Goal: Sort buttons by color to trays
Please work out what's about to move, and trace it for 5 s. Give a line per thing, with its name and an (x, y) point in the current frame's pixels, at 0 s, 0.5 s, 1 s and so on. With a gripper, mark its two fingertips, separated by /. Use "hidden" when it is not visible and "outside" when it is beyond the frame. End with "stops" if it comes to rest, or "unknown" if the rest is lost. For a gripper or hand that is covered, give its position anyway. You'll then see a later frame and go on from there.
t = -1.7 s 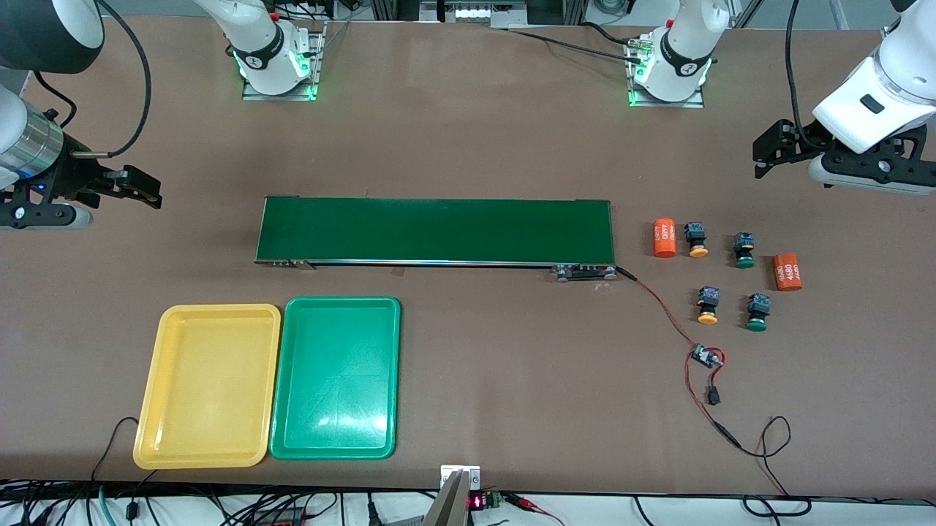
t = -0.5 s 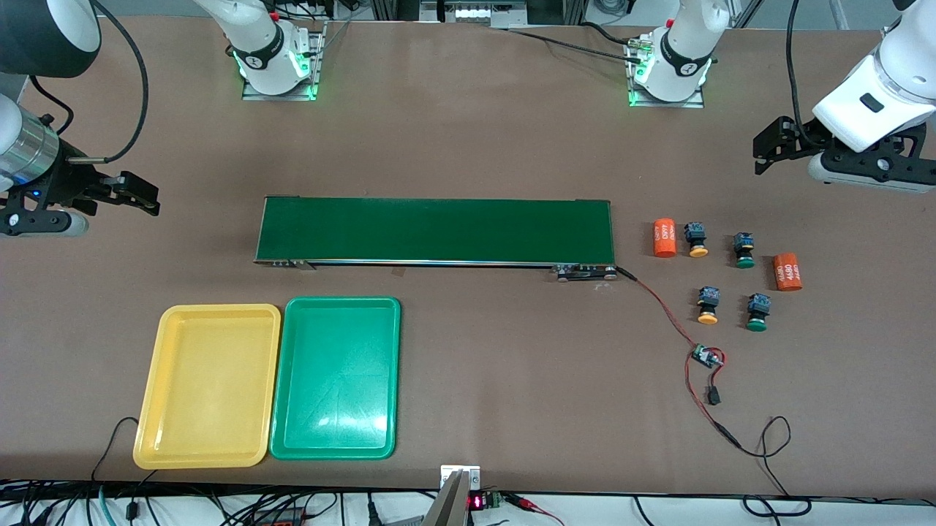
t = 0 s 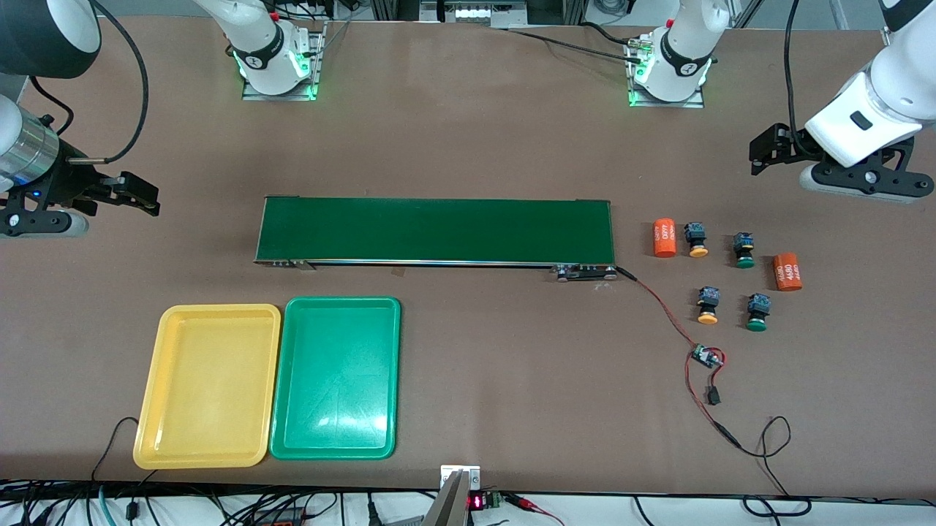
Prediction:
orange cylinder: (787, 272) (787, 272) (787, 272) (787, 272) (787, 272) (787, 272) (790, 263) (767, 244) (664, 235) hidden (581, 233)
robot's left gripper: (754, 170)/(815, 179) (749, 185)/(805, 192) (778, 254)/(830, 256) (793, 279)/(839, 279) (780, 279)/(822, 280) (770, 272)/(801, 272) (777, 264)/(799, 266) (763, 234)/(786, 242) (656, 218)/(668, 238) (591, 225)/(596, 246) (579, 222)/(582, 244)
robot's right gripper: (97, 211)/(154, 211) (97, 211)/(154, 211) (98, 211)/(155, 211) (99, 212)/(156, 212) (100, 212)/(157, 212) (106, 214)/(163, 214) (114, 215)/(171, 213) (118, 219)/(173, 218) stops

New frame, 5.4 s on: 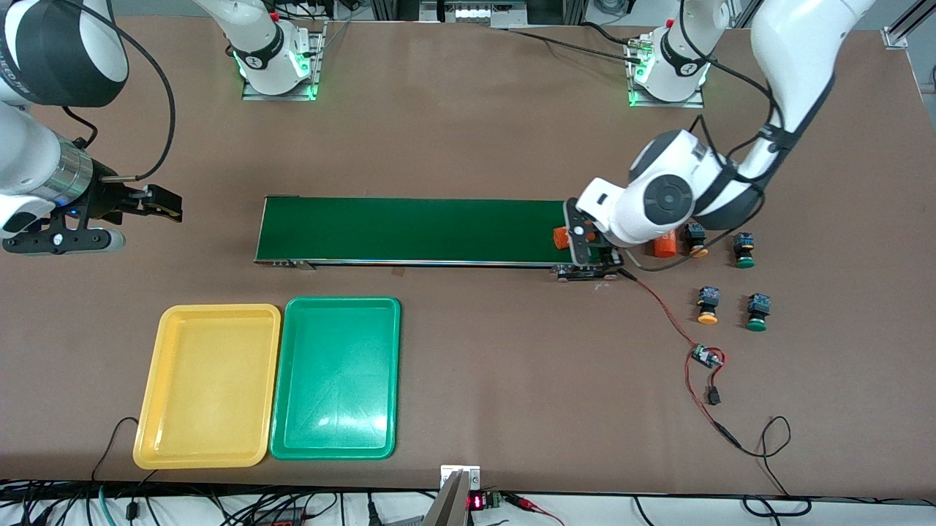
orange cylinder: (573, 235) (563, 229) (552, 226) (543, 226) (535, 226) (526, 226) (517, 226) (508, 226) (498, 226) (491, 226) (483, 226)
green push button: (758, 311) (758, 311) (758, 311) (758, 311) (758, 311) (758, 311) (722, 292) (682, 269) (641, 247) (583, 230) (558, 225)
robot's left gripper: (591, 218)/(599, 258) (669, 243)/(694, 280) (746, 270)/(791, 290) (757, 289)/(800, 294) (745, 295)/(786, 301) (736, 298)/(773, 303) (748, 304)/(765, 306) (706, 267)/(723, 272) (637, 235)/(655, 239) (572, 222)/(589, 224) (552, 213)/(571, 215)
robot's right gripper: (122, 220)/(177, 218) (120, 220)/(175, 217) (118, 220)/(173, 217) (119, 219)/(174, 216) (119, 219)/(173, 215) (119, 219)/(173, 214) (119, 219)/(173, 214) (119, 219)/(173, 214) (120, 218)/(174, 213) (134, 208)/(183, 204) (149, 194)/(196, 191)

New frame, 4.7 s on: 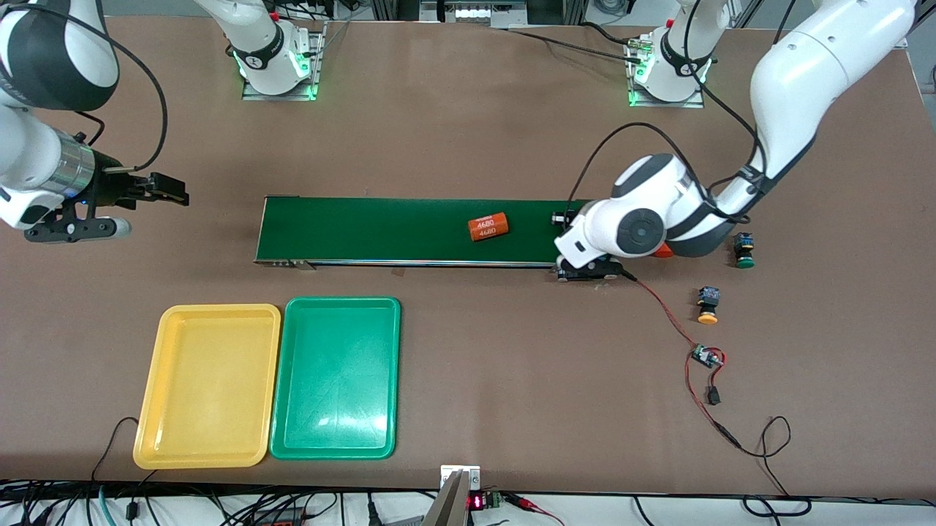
orange cylinder: (488, 226) (480, 226) (472, 226) (463, 226) (455, 226) (446, 225) (437, 225) (429, 225) (420, 225) (412, 225) (403, 225)
green push button: (563, 225) (556, 225) (550, 225) (542, 225) (533, 225) (524, 225) (516, 225) (507, 225) (499, 225) (491, 225) (482, 225)
green push button: (744, 250) (744, 250) hidden (744, 250) (744, 250) (744, 250) (744, 250) (744, 250) (745, 249) (736, 247) (686, 240)
robot's left gripper: (562, 217)/(578, 218) (551, 216)/(577, 218) (598, 229)/(641, 227) (713, 256)/(757, 254) (726, 254)/(770, 252) (750, 258)/(794, 259) (763, 254)/(805, 257) (729, 243)/(767, 248) (728, 240)/(754, 244) (746, 237)/(760, 239) (679, 231)/(693, 233)
robot's right gripper: (136, 205)/(185, 201) (156, 188)/(203, 185) (195, 181)/(242, 181) (254, 176)/(301, 177) (283, 183)/(329, 182) (291, 179)/(336, 180) (289, 180)/(334, 182) (297, 181)/(342, 183) (340, 182)/(384, 184) (379, 196)/(421, 201) (388, 209)/(429, 214)

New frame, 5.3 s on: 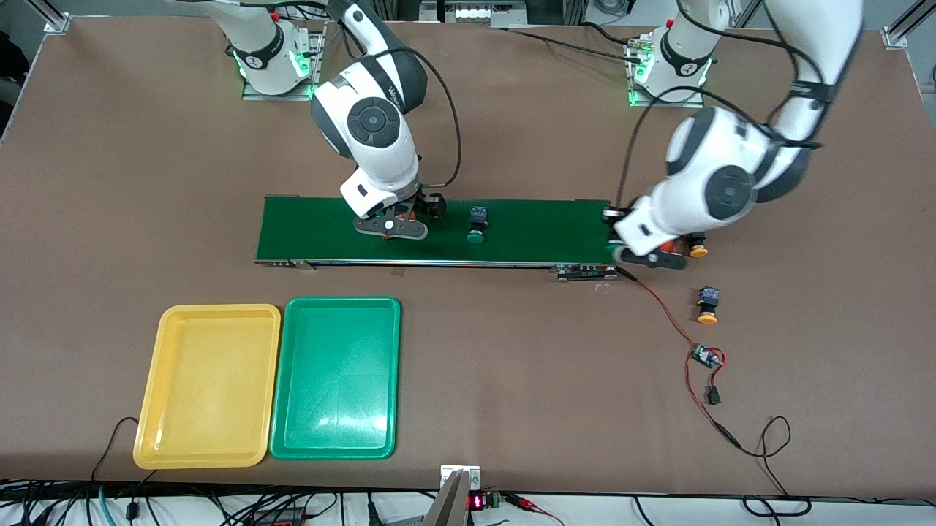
orange cylinder: (398, 225) (388, 225) (380, 225) (372, 225) (363, 225) (355, 225) (347, 225) (339, 225) (331, 225) (325, 225) hidden
orange cylinder: (664, 237) (664, 237) (664, 237) (664, 237) (664, 237) (664, 237) (657, 235) (634, 230) (610, 226) (589, 222) (576, 222)
green push button: (477, 225) (467, 225) (459, 225) (453, 224) hidden hidden hidden hidden hidden (299, 326) (305, 339)
green push button: (616, 228) (572, 230) (563, 234) (556, 235) (548, 235) (539, 235) (530, 235) (521, 235) (512, 234) (504, 234) (496, 234)
robot's left gripper: (608, 223)/(622, 225) (568, 225)/(581, 227) (557, 225)/(588, 230) (640, 239)/(681, 238) (674, 233)/(713, 237) (655, 237)/(690, 243) (653, 238)/(676, 242) (655, 236)/(674, 240) (604, 214)/(622, 226) (584, 221)/(592, 241) (576, 228)/(578, 248)
robot's right gripper: (389, 214)/(430, 219) (390, 218)/(431, 223) (395, 215)/(436, 220) (409, 213)/(449, 219) (416, 213)/(455, 217) (424, 217)/(452, 220) (427, 221)/(443, 224) (353, 252)/(373, 253) (295, 290)/(315, 291) (286, 336)/(305, 336) (298, 351)/(317, 351)

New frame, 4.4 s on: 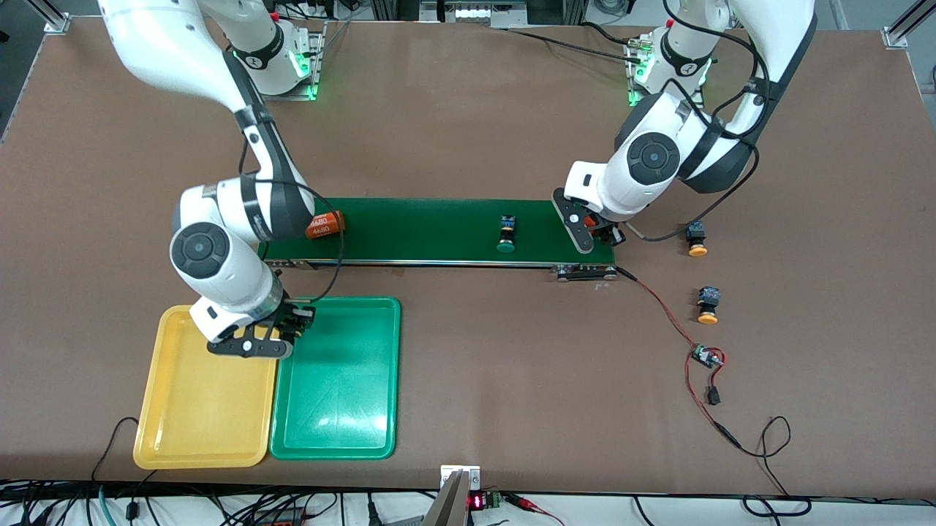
orange cylinder: (325, 225) hidden hidden hidden hidden (280, 225) (273, 230) (265, 235) (253, 237) (215, 263) (214, 274)
orange cylinder: (592, 222) (580, 222) (567, 222) (555, 222) (547, 225) (538, 227) (531, 229) (523, 231) (513, 231) (503, 231) (494, 231)
green push button: (297, 323) (303, 336) (309, 348) (314, 359) stops
green push button: (506, 234) (498, 234) (490, 234) (481, 234) (472, 234) (462, 234) (455, 234) (447, 234) (437, 234) hidden hidden
yellow push button: (708, 305) (708, 305) (708, 305) (708, 305) (708, 305) (708, 305) (708, 305) (708, 305) (708, 305) (695, 297) (626, 260)
robot's left gripper: (583, 215)/(594, 234) (578, 225)/(581, 245) (573, 222)/(576, 254) (608, 229)/(622, 268) (686, 262)/(724, 289) (722, 275)/(765, 282) (709, 294)/(748, 299) (693, 299)/(731, 304) (695, 300)/(718, 303) (688, 292)/(704, 295) (625, 253)/(642, 257)
robot's right gripper: (282, 328)/(301, 329) (297, 349)/(315, 349) (292, 351)/(326, 351) (308, 330)/(349, 330) (347, 278)/(388, 283) (391, 247)/(431, 253) (402, 239)/(442, 245) (403, 240)/(443, 243) (399, 232)/(439, 235) (398, 229)/(437, 232) (406, 233)/(425, 234)

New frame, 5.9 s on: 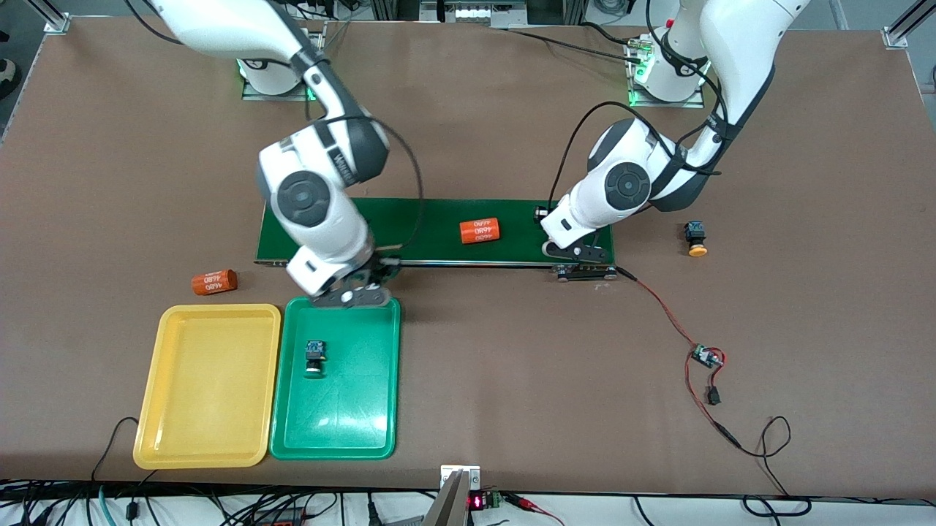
orange cylinder: (478, 231) (469, 230) (460, 230) (451, 229) (442, 229) (434, 229) (424, 229) (416, 229) (407, 229) (398, 229) (392, 229)
green push button: (371, 276) (359, 307) (346, 338) (340, 355) (340, 361) stops
yellow push button: (547, 226) (540, 228) (534, 230) (526, 231) (517, 231) (508, 231) (499, 231) (491, 229) (481, 229) (472, 229) (467, 229)
yellow push button: (696, 240) (696, 240) (696, 240) (696, 240) (696, 240) (694, 240) (686, 238) (606, 235) (583, 235) (566, 234) (554, 234)
robot's left gripper: (542, 223)/(561, 225) (568, 217)/(610, 219) (665, 235)/(709, 234) (692, 239)/(733, 240) (678, 234)/(715, 236) (680, 232)/(700, 232) (671, 228)/(688, 228) (599, 225)/(616, 227) (558, 224)/(576, 225) (561, 228)/(600, 231) (660, 218)/(707, 222)
robot's right gripper: (365, 282)/(380, 281) (328, 339)/(343, 339) (339, 354)/(353, 353) (330, 354)/(358, 353) (320, 353)/(361, 351) (293, 333)/(336, 333) (265, 285)/(312, 283) (235, 236)/(283, 234) (221, 218)/(270, 216) (228, 221)/(275, 219) (248, 221)/(295, 218)

